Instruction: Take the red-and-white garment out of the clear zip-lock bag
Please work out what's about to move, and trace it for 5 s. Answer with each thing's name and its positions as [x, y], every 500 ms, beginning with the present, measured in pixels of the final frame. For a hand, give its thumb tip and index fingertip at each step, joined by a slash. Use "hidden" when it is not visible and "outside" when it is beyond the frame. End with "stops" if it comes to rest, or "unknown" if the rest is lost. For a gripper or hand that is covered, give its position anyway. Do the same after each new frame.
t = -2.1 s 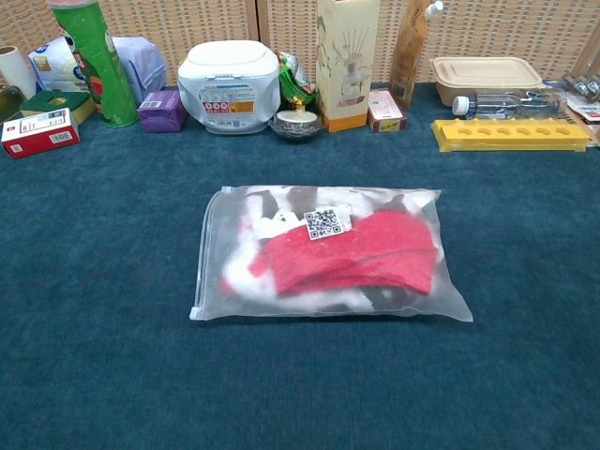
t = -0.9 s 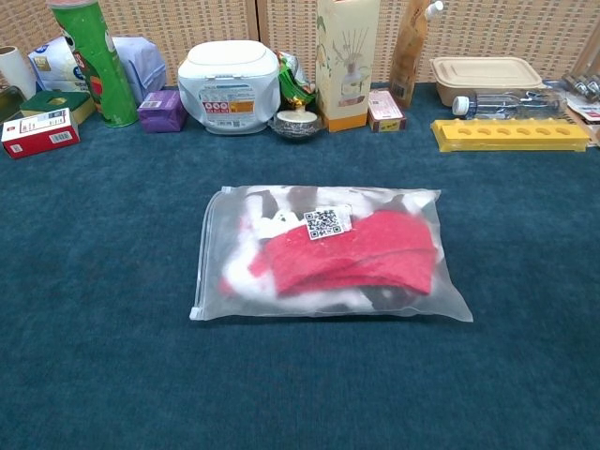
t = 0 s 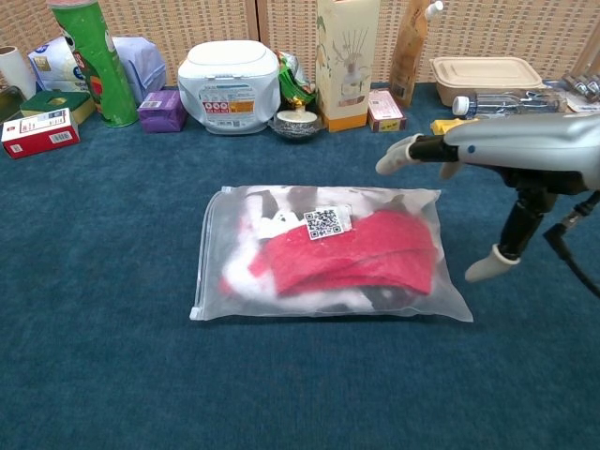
clear zip-lock bag: [326, 253] [327, 251] [329, 250] [311, 259] [304, 265] [300, 229] [287, 212] [274, 215] [259, 213] [253, 210] [254, 205]
red-and-white patterned garment: [331, 251] [332, 249] [334, 247] [317, 258] [309, 266] [303, 235] [291, 220] [279, 222] [264, 220] [258, 216] [259, 212]
left robot hand: outside outside outside outside outside outside [14, 170]/[28, 129] [81, 194]/[111, 154] [127, 205]/[162, 166] [155, 198]/[188, 168] [160, 190]/[191, 164]
right robot hand: [467, 277]/[378, 170] [415, 289]/[345, 197] [416, 289]/[355, 199] [385, 279]/[341, 212] [368, 274]/[345, 217] [371, 241]/[352, 184] [372, 226]/[349, 167] [360, 228]/[339, 168] [347, 227]/[326, 167] [339, 224]/[321, 165] [337, 220]/[321, 162]

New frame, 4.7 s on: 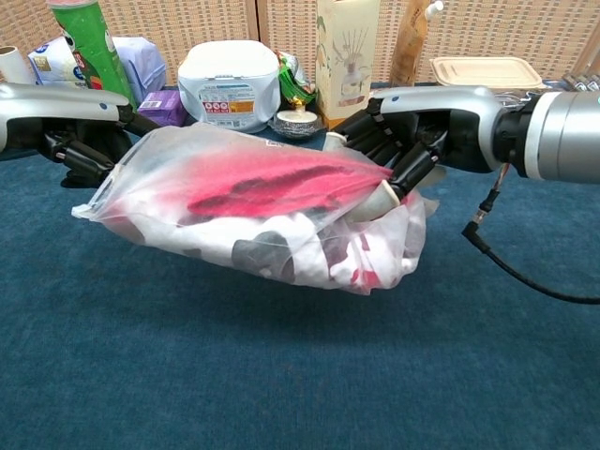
clear zip-lock bag: [261, 205] [250, 205] [249, 204] [264, 215] [285, 235] [296, 243] [298, 254] [290, 273] [294, 279] [302, 283] [319, 284]
red-and-white patterned garment: [265, 212] [255, 212] [254, 210] [266, 219] [281, 236] [289, 244] [288, 253] [282, 271] [285, 276] [293, 280] [309, 282]
left robot hand: [155, 194]/[186, 164] [163, 188]/[195, 163] [165, 187]/[189, 167] [168, 197]/[179, 180] [190, 218]/[189, 204] [199, 226]/[193, 217] [195, 224]/[189, 217] [187, 238]/[185, 228] [190, 259]/[187, 244] [201, 271]/[197, 255] [219, 278]/[213, 262]
right robot hand: [345, 217]/[328, 162] [332, 221]/[315, 162] [330, 217]/[315, 159] [337, 226]/[320, 168] [363, 237]/[322, 173] [399, 229]/[342, 160] [446, 221]/[386, 153] [498, 227]/[434, 162] [508, 271]/[441, 211] [513, 290]/[441, 225] [506, 302]/[436, 236]

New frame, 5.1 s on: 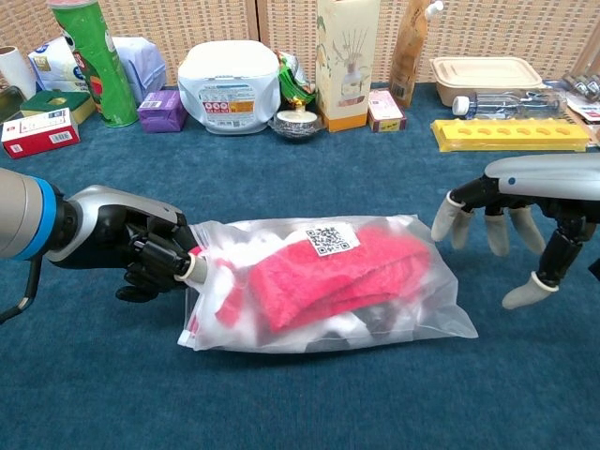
clear zip-lock bag: [322, 284] [337, 281] [336, 267] [335, 256] [333, 252] [337, 256] [338, 256] [339, 257] [337, 256] [343, 256] [361, 241]
red-and-white patterned garment: [312, 282] [328, 278] [329, 264] [328, 255] [326, 250] [329, 255] [329, 255] [330, 256] [329, 255] [330, 256] [337, 242]
left robot hand: [223, 278]/[217, 263] [247, 268]/[240, 254] [249, 251]/[243, 239] [251, 238]/[244, 226] [248, 233]/[242, 222] [251, 246]/[245, 233] [251, 246]/[245, 234] [252, 248]/[245, 235] [250, 248]/[244, 235] [243, 250]/[238, 237] [235, 228]/[232, 217]
right robot hand: [504, 304]/[435, 238] [486, 306]/[428, 240] [459, 271]/[417, 213] [444, 253]/[423, 195] [444, 252]/[435, 188] [465, 282]/[459, 227] [452, 284]/[457, 242] [428, 282]/[447, 250] [410, 269]/[431, 242] [422, 262]/[427, 241] [442, 246]/[441, 228]

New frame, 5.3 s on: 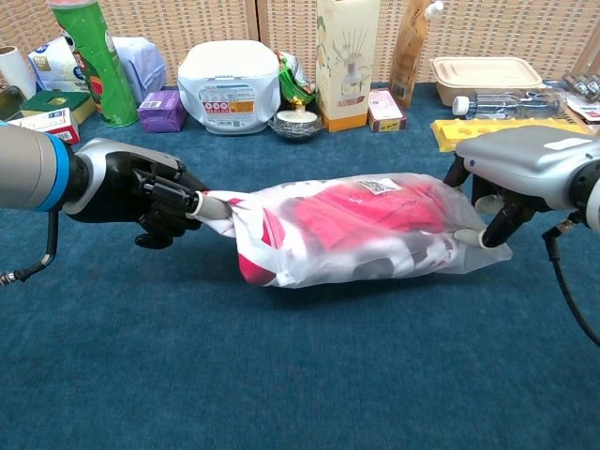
clear zip-lock bag: [373, 230] [414, 209] [443, 192] [468, 176] [476, 171] [462, 167] [440, 157] [457, 167] [461, 173] stops
red-and-white patterned garment: [342, 232] [338, 209] [320, 182] [287, 155] [236, 160] [212, 171] [211, 172] [217, 212] [199, 257] [194, 265] [194, 265]
left robot hand: [231, 212]/[228, 202] [215, 186]/[210, 177] [175, 145]/[171, 137] [117, 97]/[113, 90] [69, 64]/[65, 59] [62, 56]/[69, 41] [75, 54]/[98, 22] outside outside outside outside
right robot hand: [455, 234]/[452, 217] [490, 213]/[491, 196] [516, 191]/[523, 175] [540, 174]/[552, 158] [556, 167]/[571, 151] [558, 173]/[558, 138] [554, 184]/[530, 118] [587, 158]/[540, 67] outside outside outside

